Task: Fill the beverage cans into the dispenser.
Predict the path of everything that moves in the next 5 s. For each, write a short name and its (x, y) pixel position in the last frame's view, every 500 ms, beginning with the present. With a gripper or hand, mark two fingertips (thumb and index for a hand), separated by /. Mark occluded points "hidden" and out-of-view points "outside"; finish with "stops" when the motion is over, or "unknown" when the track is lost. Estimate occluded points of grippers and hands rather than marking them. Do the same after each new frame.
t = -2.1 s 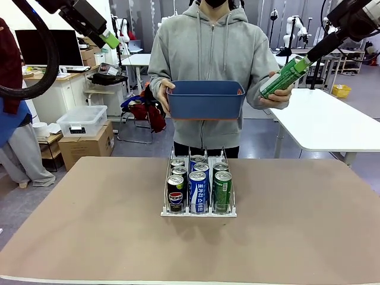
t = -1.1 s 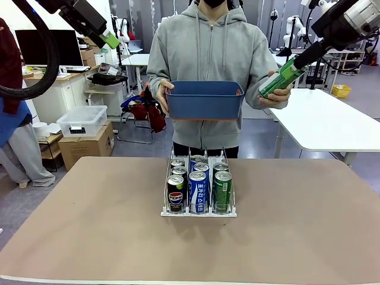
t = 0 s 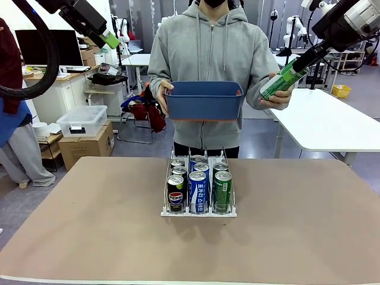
green soda can: (283, 80) (283, 80) (283, 80) (283, 80) (283, 81) (283, 81) (283, 81) (290, 94) (300, 115) (275, 156) (267, 159)
blue plastic basket: (205, 100) (205, 101) (204, 100) (198, 100) (195, 101) (197, 101) (208, 99) (212, 99) stops
hand on the left: (173, 88)/(169, 110) (173, 88)/(168, 111) (173, 87)/(168, 110) (168, 85)/(163, 109) (164, 87)/(159, 110) (165, 88)/(160, 111) (176, 87)/(172, 109) (181, 86)/(177, 108) stops
hand on the right: (271, 74)/(275, 93) (271, 74)/(276, 93) (271, 74)/(276, 94) (270, 75)/(276, 94) (276, 108)/(296, 105) (278, 126)/(304, 114) (259, 99)/(269, 111) (248, 84)/(248, 108) stops
robot's right gripper: (287, 78)/(287, 78) (291, 76)/(285, 79) (291, 76)/(285, 79) (291, 76)/(285, 79) (291, 76)/(285, 79) (291, 76)/(285, 79) (291, 76)/(285, 79) (296, 84)/(288, 85) (310, 107)/(299, 110) (283, 149)/(274, 155) (270, 153)/(263, 160)

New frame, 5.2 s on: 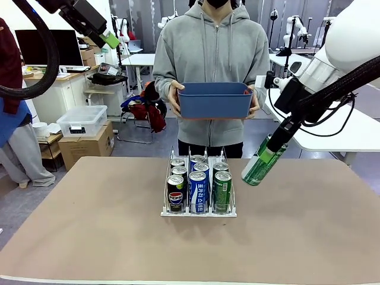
green soda can: (264, 160) (259, 163) (246, 170) (241, 181) (235, 191) (235, 192) (235, 192) (230, 187) (226, 182) (225, 183) (225, 188)
green soda can: (222, 192) (222, 192) (222, 192) (222, 192) (222, 192) (222, 192) (222, 191) (222, 186) (222, 182) stops
green soda can: (220, 182) (220, 182) (220, 182) (220, 182) (220, 182) (220, 182) (220, 182) (220, 178) (219, 175) stops
robot's right gripper: (270, 154)/(263, 161) (265, 155)/(257, 162) (251, 163)/(242, 170) (246, 175)/(237, 182) (240, 184)/(231, 192) (240, 185)/(230, 193) (241, 186)/(231, 193) (235, 180)/(225, 187) (232, 171)/(221, 177) (231, 175)/(220, 181) (233, 179)/(223, 185)

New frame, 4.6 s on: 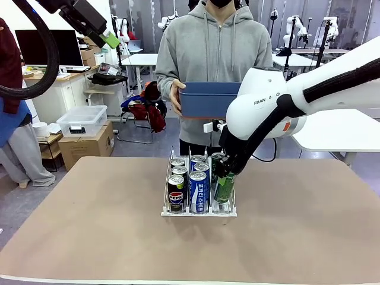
green soda can: (225, 183) (226, 189) (224, 192) stops
robot's right gripper: (231, 176)/(220, 182) (233, 180)/(222, 187) (235, 178)/(220, 188) (238, 171)/(221, 181) (238, 172)/(221, 182) (238, 170)/(220, 180) (249, 144)/(234, 153) (267, 116)/(251, 123) (284, 75)/(270, 80) (299, 41)/(286, 41) (300, 29)/(288, 28)

